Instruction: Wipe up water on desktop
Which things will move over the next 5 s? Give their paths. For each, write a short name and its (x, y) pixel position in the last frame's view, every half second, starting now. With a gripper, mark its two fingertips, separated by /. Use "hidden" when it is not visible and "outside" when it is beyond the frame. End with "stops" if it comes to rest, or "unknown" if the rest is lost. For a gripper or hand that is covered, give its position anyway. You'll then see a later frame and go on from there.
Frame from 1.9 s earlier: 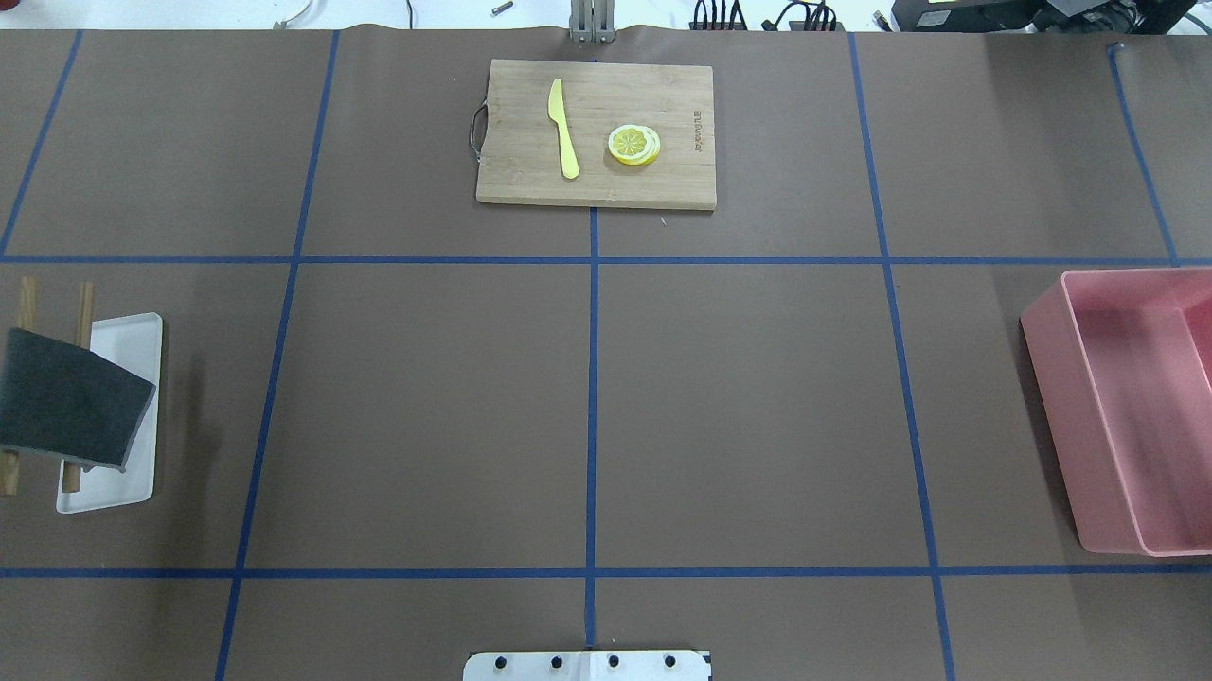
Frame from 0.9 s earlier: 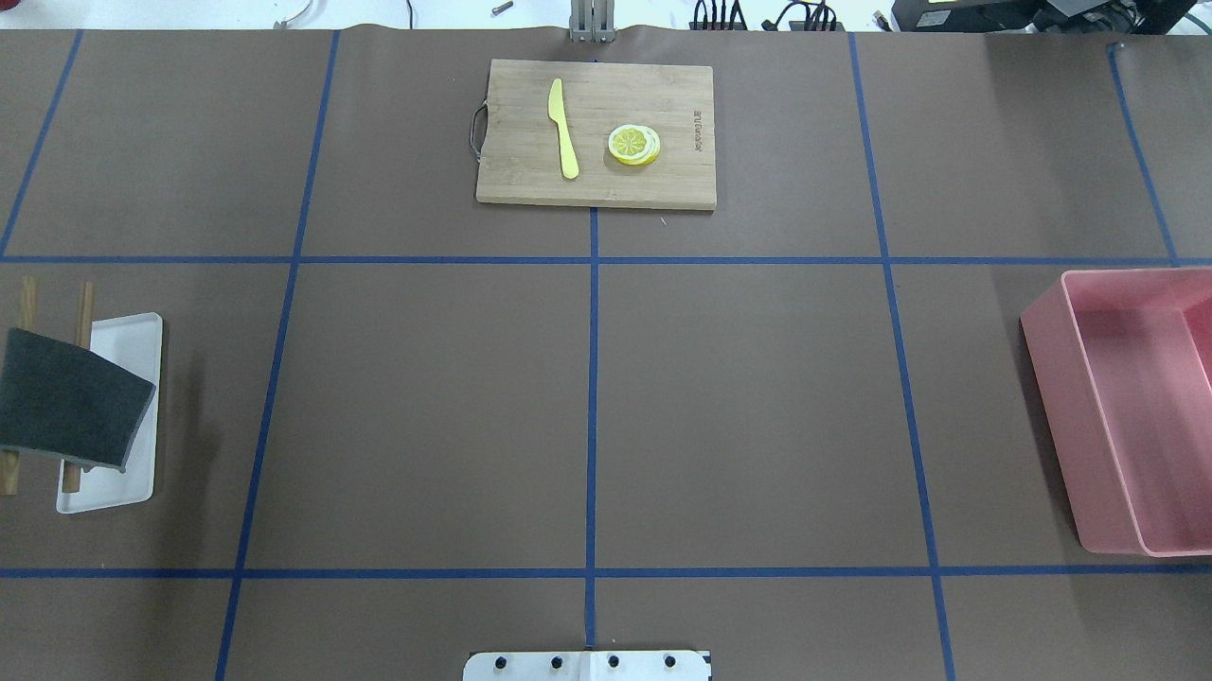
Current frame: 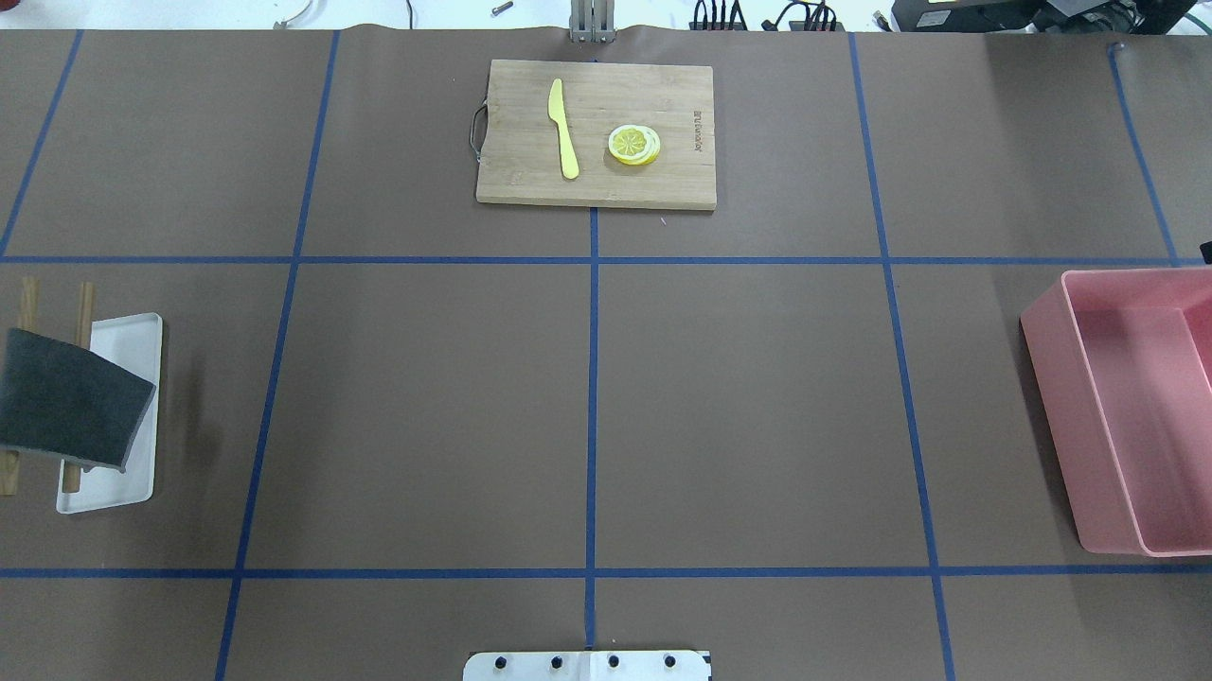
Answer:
dark grey cloth: (70, 399) (70, 399) (70, 399) (70, 399) (70, 399) (72, 395) (69, 394) (58, 386) (182, 272) (374, 230) (497, 217)
robot's left gripper: outside outside/(17, 350) outside/(38, 368) outside/(44, 371) outside/(43, 380) (15, 389)/(30, 385) (15, 387)/(24, 385) (20, 379)/(22, 379) (122, 254)/(124, 253) (373, 190)/(375, 189) (492, 188)/(494, 186)
robot's right gripper: (1205, 256)/outside (1197, 257)/outside (1196, 258)/outside (1192, 256)/outside (1191, 254)/outside (1192, 255)/outside (1192, 255)/outside (1174, 239)/outside (1065, 186)/(1128, 184) (834, 180)/(907, 181) (645, 251)/(726, 241)

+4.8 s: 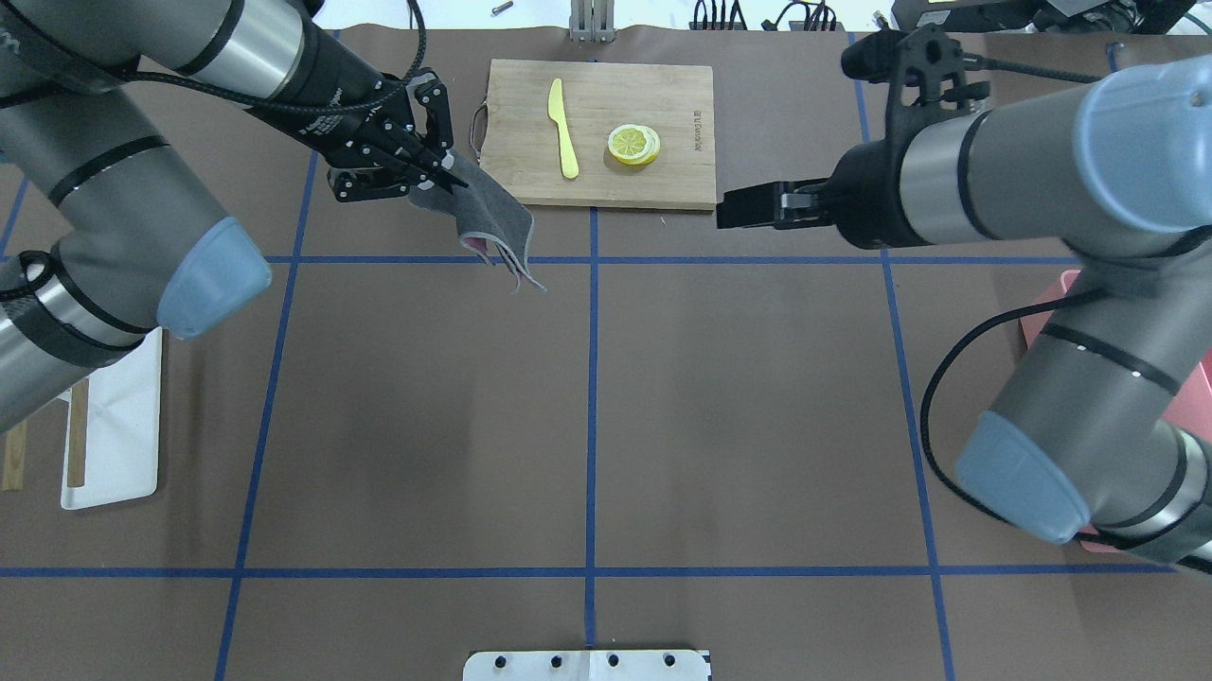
dark grey cloth: (483, 214) (516, 221) (548, 229) (576, 276) (582, 301) (574, 315) (597, 310) (684, 320) (745, 374) (705, 416) (665, 459)
robot's left gripper: (455, 186)/(457, 184) (516, 190)/(518, 188) (532, 201)/(534, 199) (560, 246)/(562, 244) (572, 273)/(574, 271) (570, 277)/(573, 273) (541, 291)/(581, 249) (427, 197)/(477, 128) (298, 150)/(348, 100) (144, 141)/(206, 106) (104, 132)/(171, 97)
robot's right gripper: (720, 218)/(798, 215) (581, 288)/(666, 264) (544, 331)/(630, 293) (541, 333)/(628, 294) (530, 346)/(615, 310) (543, 347)/(573, 336) (566, 338)/(570, 337) (677, 352)/(681, 351) (818, 405)/(821, 404) (777, 441)/(780, 441) (594, 479)/(597, 479)

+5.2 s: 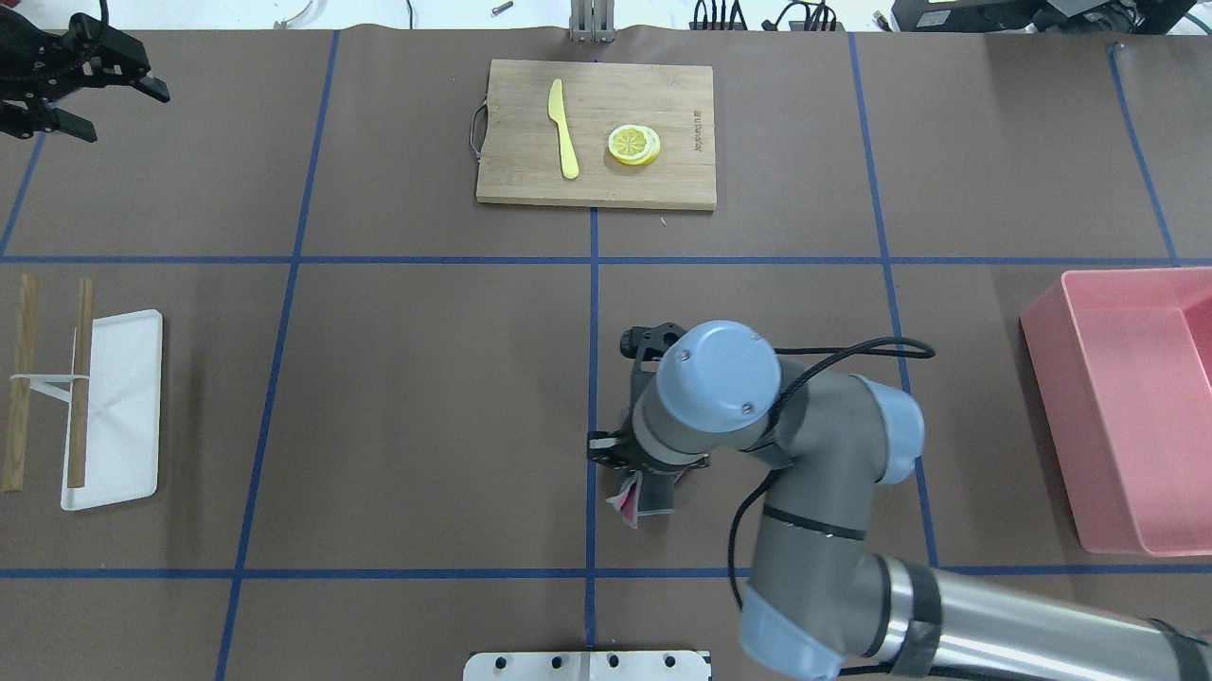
dark grey cloth: (648, 477) (675, 475) (703, 472) (707, 466) (789, 441) (984, 391) (1152, 359) (1205, 396) (1169, 445) stops
robot's left gripper: (96, 130)/(163, 95) (81, 122)/(148, 88) (58, 112)/(128, 81) (55, 111)/(124, 80) (53, 110)/(123, 79) (46, 105)/(115, 72) (46, 108)/(115, 75) (47, 108)/(116, 75) (43, 112)/(112, 80) outside outside
robot's right gripper: (634, 467)/(637, 467) (855, 441)/(858, 441) (814, 440)/(817, 440) (639, 451)/(642, 451) (799, 441)/(802, 441) (990, 387)/(994, 387) outside outside outside outside (1206, 225)/outside

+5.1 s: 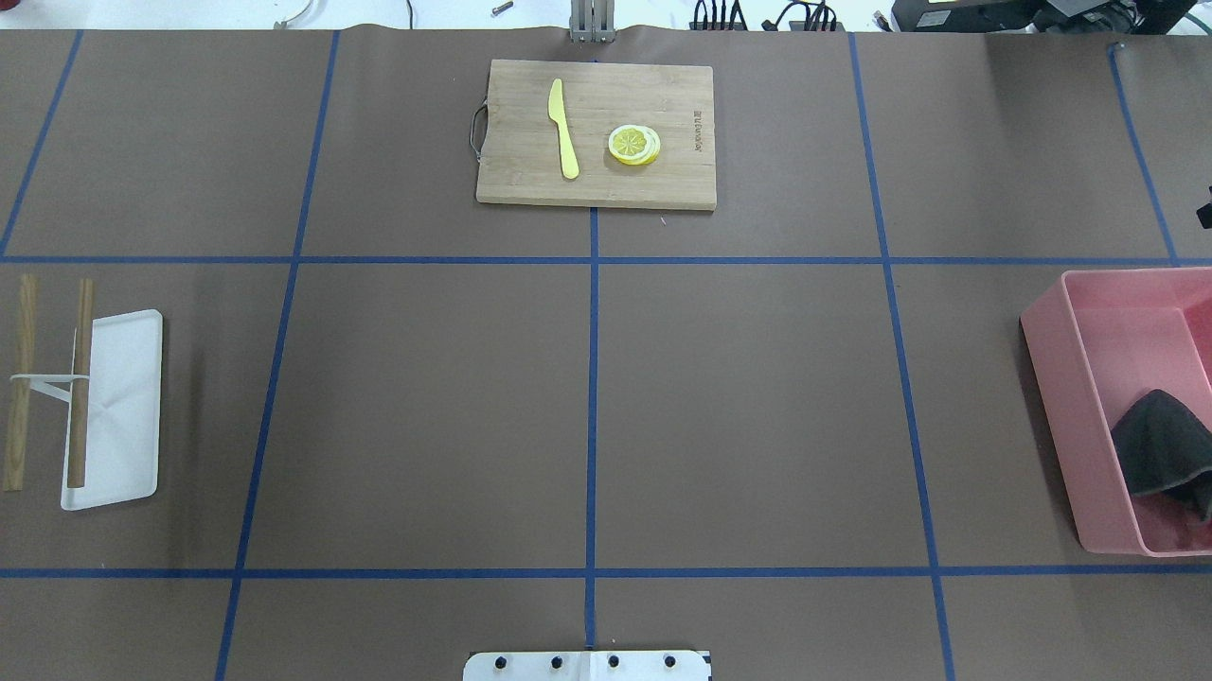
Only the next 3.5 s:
robot's right gripper: (1204, 223)/outside (1198, 217)/outside (1188, 211)/outside (1185, 212)/outside (1185, 213)/outside (1191, 220)/outside (1204, 245)/outside (1203, 260)/outside

